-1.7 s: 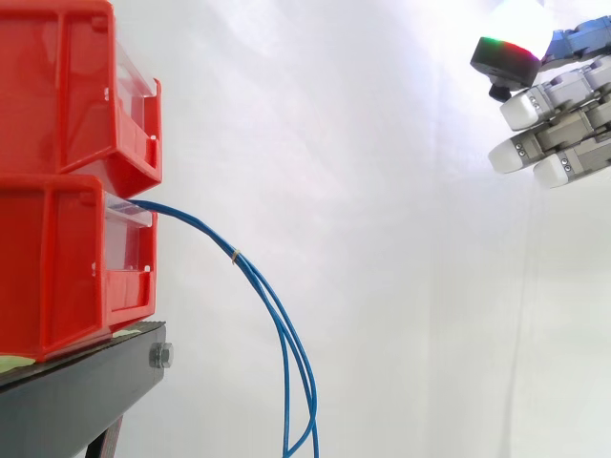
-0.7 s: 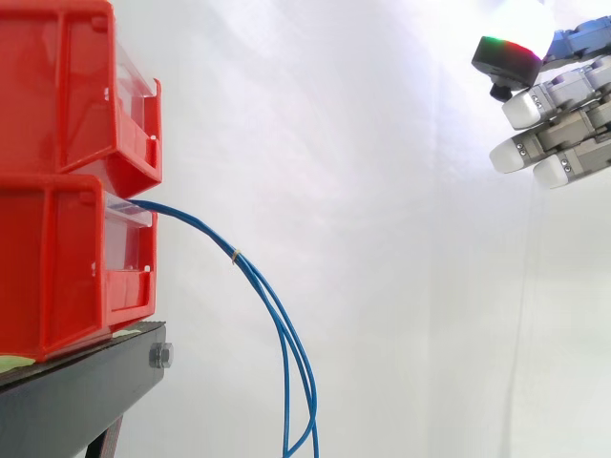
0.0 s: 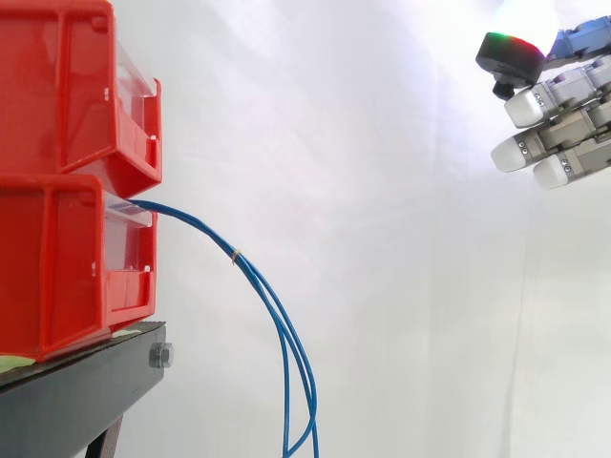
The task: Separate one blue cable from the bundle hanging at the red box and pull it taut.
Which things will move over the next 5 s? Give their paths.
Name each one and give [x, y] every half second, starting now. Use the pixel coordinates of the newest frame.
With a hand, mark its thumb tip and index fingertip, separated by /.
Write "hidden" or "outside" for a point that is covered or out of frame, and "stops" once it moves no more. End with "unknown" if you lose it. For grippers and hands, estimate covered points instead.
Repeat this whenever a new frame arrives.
robot hand with glowing fingertips: [609, 0]/[513, 23] [609, 0]/[513, 23] [609, 0]/[514, 25] [580, 0]/[465, 73] [536, 19]/[404, 136] [492, 99]/[364, 223] [456, 151]/[346, 264] [429, 202]/[317, 309] [408, 234]/[295, 335] [405, 235]/[281, 338] [397, 245]/[267, 350]

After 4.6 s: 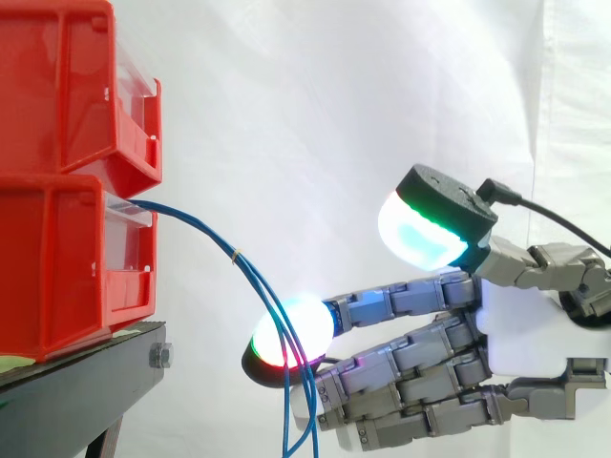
blue cable: [270, 290] [270, 290] [275, 290] [289, 288] [292, 288] [277, 291] [280, 290] [319, 260] [342, 243] [344, 244] [347, 250]
blue cable: [265, 298] [265, 298] [271, 297] [289, 294] [292, 293] [271, 298] [278, 295] [320, 258] [343, 240] [345, 240] [344, 247]
blue cable: [260, 291] [260, 291] [263, 290] [277, 286] [279, 285] [263, 289] [270, 286] [311, 256] [333, 239] [333, 239] [338, 245]
small tan band: [236, 256] [236, 256] [237, 253] [247, 249] [249, 248] [247, 262] [250, 259] [265, 222] [278, 204] [280, 206] [288, 210]
robot hand with glowing fingertips: [405, 234]/[279, 338] [395, 248]/[264, 353] [378, 219]/[238, 326] [368, 201]/[231, 306] [364, 202]/[229, 300] [353, 233]/[220, 327] [348, 239]/[229, 325] [353, 202]/[250, 273] [346, 199]/[264, 247] [343, 187]/[266, 248] [347, 210]/[273, 253]

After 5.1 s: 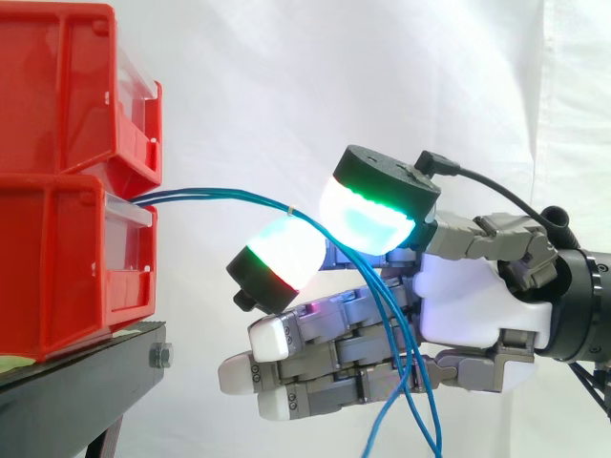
blue cable: [347, 251] [347, 259] [344, 261] [341, 266] [338, 270] [337, 271] [336, 272] [336, 273] [335, 276] [341, 272] [340, 272]
blue cable: [344, 248] [344, 258] [342, 261] [339, 265] [335, 269] [334, 271] [334, 272] [334, 274] [333, 276] [338, 271] [337, 272]
blue cable: [339, 246] [337, 255] [335, 257] [331, 259] [327, 263] [327, 265] [327, 266] [327, 268] stops
small tan band: [290, 211] [298, 225] [302, 231] [306, 238] [313, 251] [318, 256] [321, 261] [326, 266] [332, 274] [341, 273] [342, 276]
robot hand with glowing fingertips: [347, 217]/[275, 254] [366, 227]/[283, 271] [358, 234]/[287, 278] [374, 262]/[291, 287] [374, 248]/[299, 301] [370, 263]/[304, 307] [377, 272]/[307, 310] [388, 266]/[311, 316] [375, 283]/[318, 322] [387, 270]/[327, 321] [373, 269]/[327, 320]

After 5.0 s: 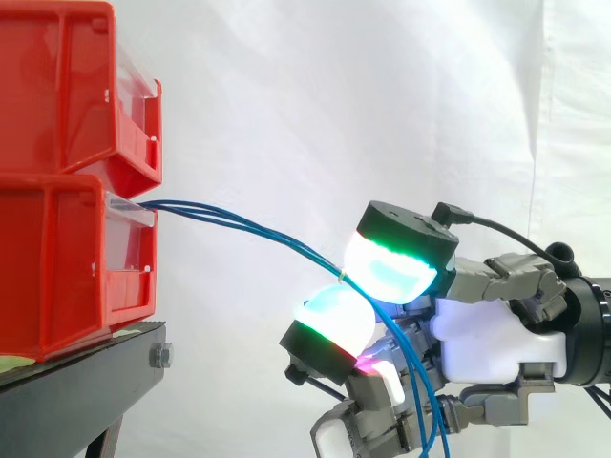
blue cable: [340, 272] [346, 268] [347, 268] [348, 269] stops
blue cable: [337, 272] [342, 266] [344, 268] [343, 270] [344, 271] [345, 270] [332, 277] [248, 300] [261, 304] stops
blue cable: [331, 269] [335, 262] [338, 264] [337, 269] [337, 269] [339, 268] [324, 276] [236, 309] [239, 309] [242, 308] [244, 308]
small tan band: [342, 276] [348, 271] [348, 273] [351, 276] [356, 278] [359, 278] [350, 297] [270, 376] [275, 377] [279, 376] [282, 375]
robot hand with glowing fingertips: [373, 269]/[327, 320] [399, 302]/[329, 312] [388, 248]/[330, 314] [376, 265]/[332, 314] [385, 265]/[332, 313] [390, 246]/[334, 312] [388, 265]/[339, 308] [396, 256]/[340, 307] [371, 250]/[340, 307] [365, 242]/[339, 309] [361, 239]/[337, 311]

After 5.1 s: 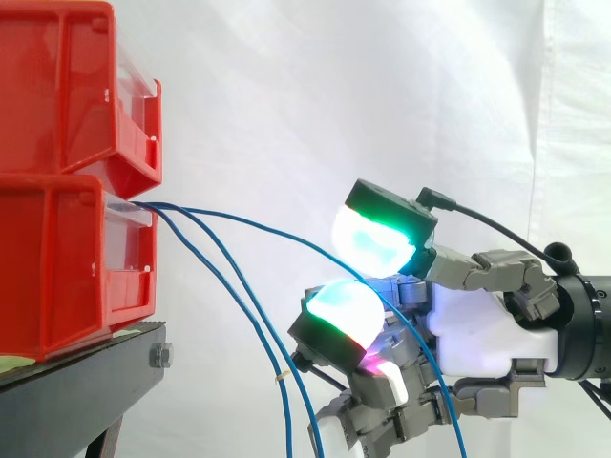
blue cable: [351, 271] [353, 284] [350, 280] [349, 275] [349, 278] [350, 281] [350, 274] [350, 270] [351, 272] [353, 271] [363, 267]
robot hand with glowing fingertips: [359, 242]/[337, 312] [364, 261]/[336, 316] [370, 264]/[334, 316] [369, 256]/[334, 315] [361, 251]/[334, 316] [365, 261]/[335, 314] [367, 257]/[339, 306] [368, 253]/[342, 300] [368, 255]/[344, 302] [372, 256]/[348, 302] [399, 259]/[378, 308]

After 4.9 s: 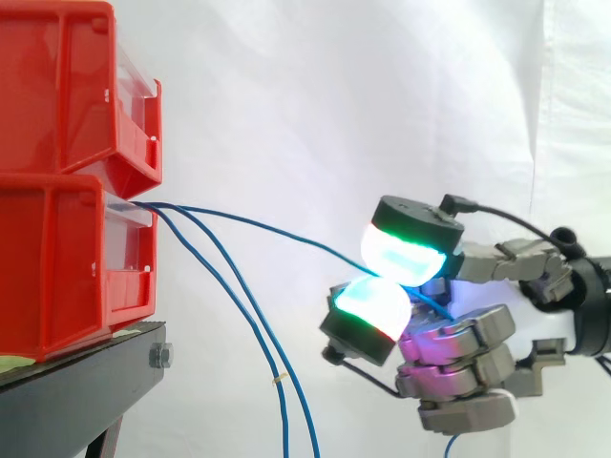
blue cable: [359, 266] [380, 270] [377, 242] [377, 233] [379, 232] [381, 238] [384, 247] [385, 247] stops
blue cable: [256, 306] [235, 310] stops
blue cable: [243, 308] [229, 311] stops
small tan band: [281, 377] [269, 384] [275, 381] stops
robot hand with glowing fingertips: [389, 257]/[367, 304] [443, 270]/[426, 322] [426, 237]/[403, 289] [424, 226]/[401, 279] [424, 226]/[399, 277] [427, 231]/[401, 282] [431, 239]/[405, 291] stops

